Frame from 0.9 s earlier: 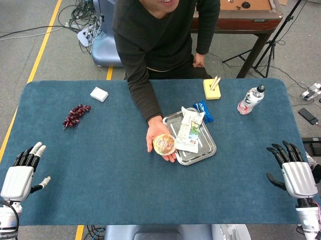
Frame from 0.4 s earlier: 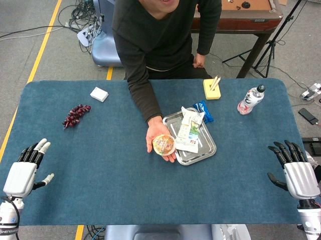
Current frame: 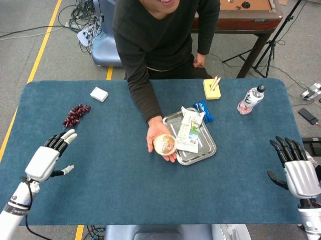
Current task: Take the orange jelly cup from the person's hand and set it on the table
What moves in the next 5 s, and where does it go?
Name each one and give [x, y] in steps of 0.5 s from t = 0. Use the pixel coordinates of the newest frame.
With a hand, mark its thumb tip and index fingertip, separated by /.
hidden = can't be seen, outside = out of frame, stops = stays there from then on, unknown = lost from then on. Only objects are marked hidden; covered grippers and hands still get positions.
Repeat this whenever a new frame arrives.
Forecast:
orange jelly cup: [165, 145] [165, 145] [165, 145] [165, 145] [165, 145] [164, 147] [144, 138] [121, 140] [123, 144] stops
left robot hand: [73, 166]/[76, 134] [113, 157]/[128, 130] [137, 158]/[158, 135] [153, 158]/[178, 138] [161, 158]/[184, 139] [161, 156]/[177, 141] [141, 148]/[156, 131] [119, 149]/[132, 131] [120, 155]/[135, 135] [111, 149]/[123, 121] [71, 146]/[70, 115]
right robot hand: [268, 172]/[270, 141] [267, 173]/[269, 142] [266, 173]/[268, 142] [268, 174]/[270, 142] [272, 175]/[276, 143] [274, 175]/[278, 144] [271, 175]/[274, 143] [266, 174]/[268, 143] [269, 175]/[272, 143] [271, 175]/[274, 143] [267, 173]/[269, 142]

